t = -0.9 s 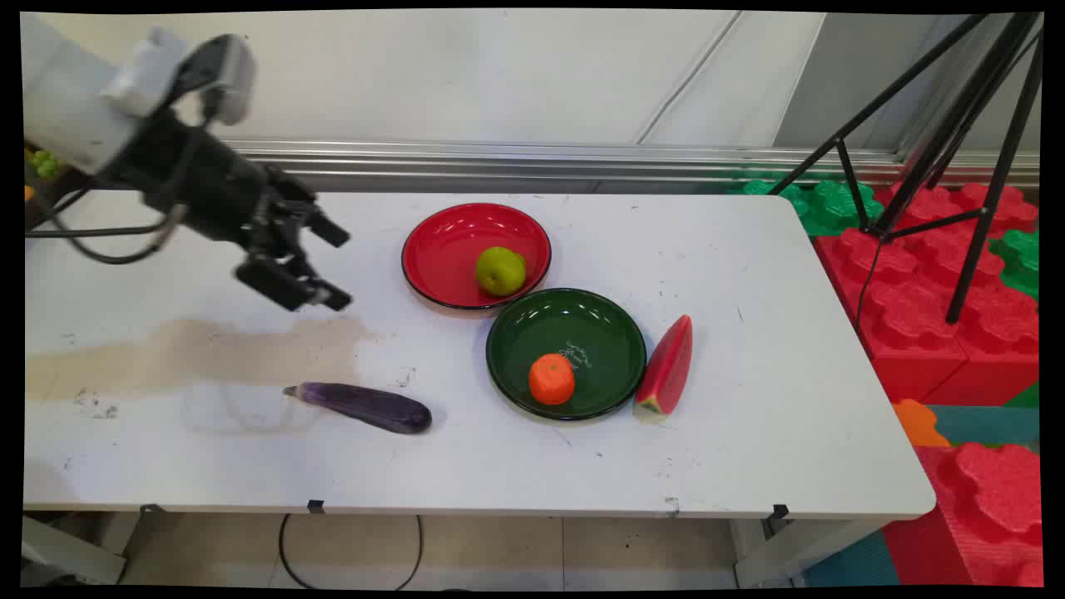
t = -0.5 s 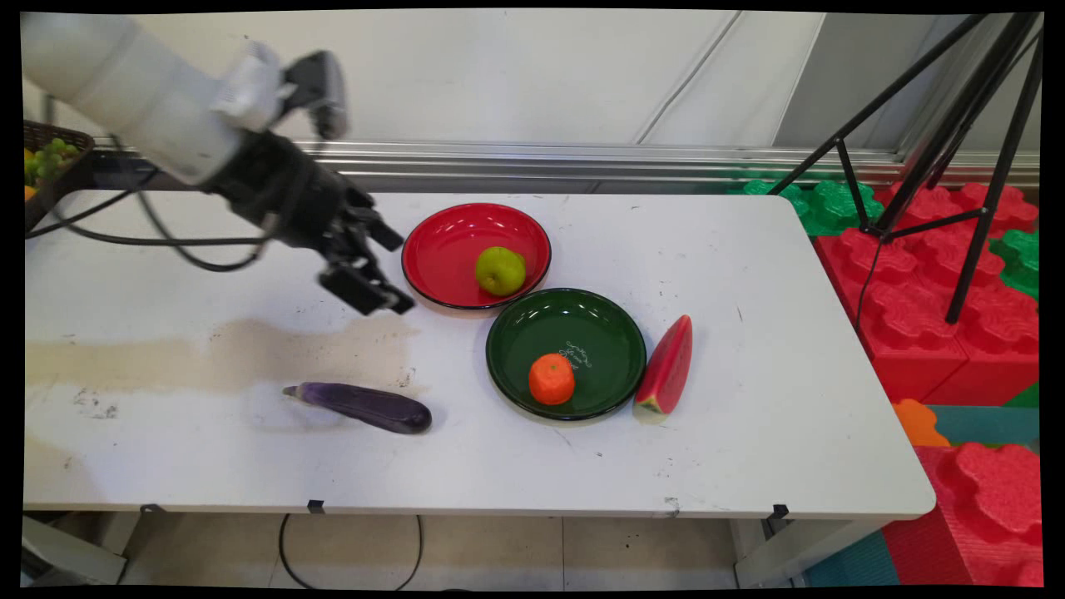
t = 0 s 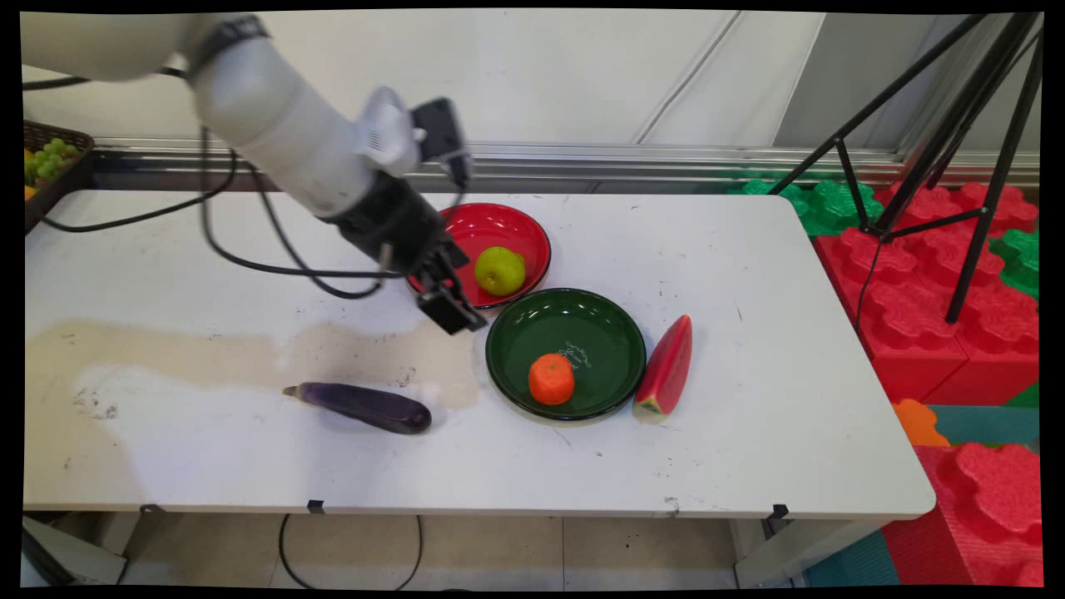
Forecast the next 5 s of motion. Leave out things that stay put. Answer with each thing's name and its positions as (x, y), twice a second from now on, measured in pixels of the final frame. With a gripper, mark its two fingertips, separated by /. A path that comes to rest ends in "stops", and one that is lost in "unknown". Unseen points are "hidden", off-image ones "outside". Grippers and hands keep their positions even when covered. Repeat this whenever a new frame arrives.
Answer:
orange: (551, 379) (551, 379) (551, 379) (551, 379) (551, 378) (552, 364) (548, 312) (492, 247) (417, 232) (372, 243) (367, 271)
robot gripper: (481, 324)/(464, 263) (514, 346)/(501, 289) (538, 366)/(527, 313) (557, 391)/(544, 342) (556, 397)/(547, 353) (557, 385)/(548, 345) (552, 331)/(543, 293) (498, 267)/(486, 229) (424, 251)/(414, 213) (380, 260)/(371, 224) (372, 286)/(365, 253)

